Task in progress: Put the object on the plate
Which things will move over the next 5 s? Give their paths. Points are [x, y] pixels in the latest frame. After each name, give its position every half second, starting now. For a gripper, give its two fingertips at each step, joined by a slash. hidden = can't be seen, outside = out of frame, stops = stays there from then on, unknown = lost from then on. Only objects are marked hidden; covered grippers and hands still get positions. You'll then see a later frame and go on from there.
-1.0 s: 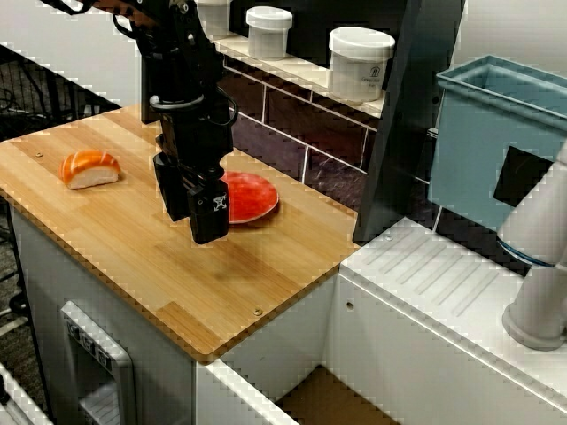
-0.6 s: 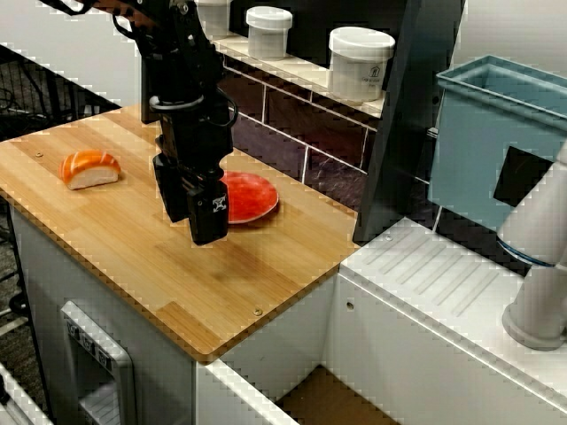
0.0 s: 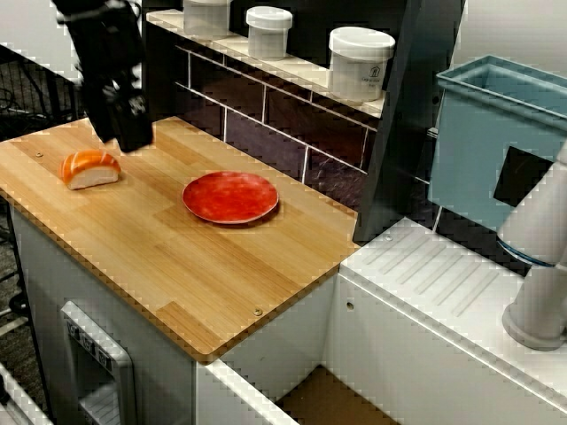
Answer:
orange and white salmon sushi: [90, 169] [90, 169] [90, 169] [90, 169] [93, 172] [97, 175] [118, 189] [177, 172] [221, 180] [226, 185] [221, 193]
black robot gripper: [107, 138]/[137, 148] [86, 131]/[114, 143] [66, 135]/[89, 148] [69, 146]/[92, 161] [75, 159]/[98, 178] [82, 166]/[105, 190] [105, 179]/[122, 200] [163, 163]/[181, 186] [206, 170]/[229, 193] [213, 173]/[236, 195] [209, 174]/[236, 193]

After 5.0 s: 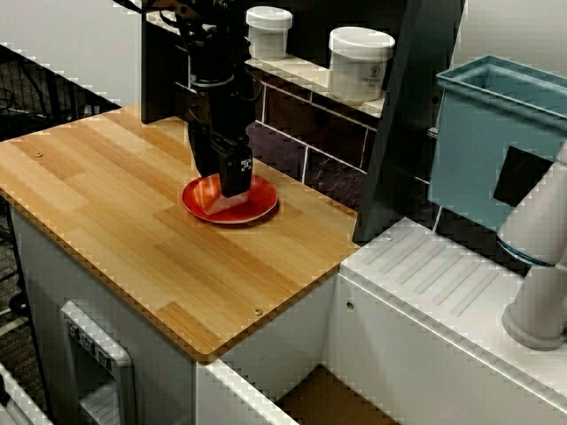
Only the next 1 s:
black robot gripper: [209, 174]/[236, 193] [202, 163]/[230, 180] [198, 161]/[225, 178]

